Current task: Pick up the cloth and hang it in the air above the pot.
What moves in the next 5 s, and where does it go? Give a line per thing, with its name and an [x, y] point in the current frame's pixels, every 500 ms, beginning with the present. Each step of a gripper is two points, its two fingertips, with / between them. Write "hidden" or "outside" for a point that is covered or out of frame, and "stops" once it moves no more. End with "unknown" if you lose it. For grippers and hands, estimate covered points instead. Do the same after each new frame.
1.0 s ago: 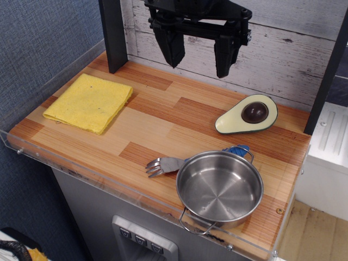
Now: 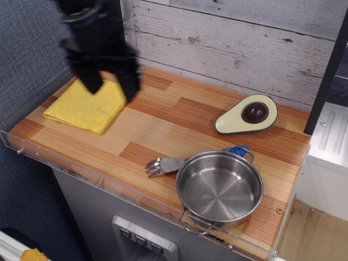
yellow folded cloth: [89, 103] [89, 103] [89, 103] [89, 103] [89, 103] [90, 103] [92, 102] [94, 100] [137, 97] [189, 101] [197, 93]
black robot gripper: [94, 93]/[131, 102] [77, 95]/[111, 104] [59, 96]/[91, 105] [42, 98]/[70, 107] [54, 97]/[82, 106] [72, 97]/[99, 106] [78, 104]/[106, 113] [81, 103]/[108, 111] [123, 97]/[151, 107] [176, 99]/[203, 112] [177, 80]/[206, 90]

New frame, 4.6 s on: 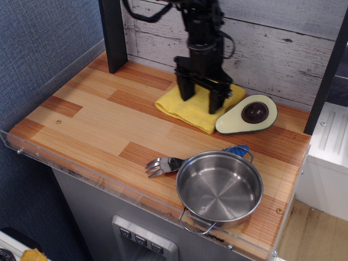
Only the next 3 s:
yellow folded cloth: [200, 102] [197, 90] [194, 79] [221, 62] [211, 39] [205, 52] [198, 65]
black robot gripper: [186, 100]/[213, 114] [175, 74]/[205, 84] [163, 49]/[196, 55] [187, 24]/[223, 32] outside outside [164, 27]/[198, 30]

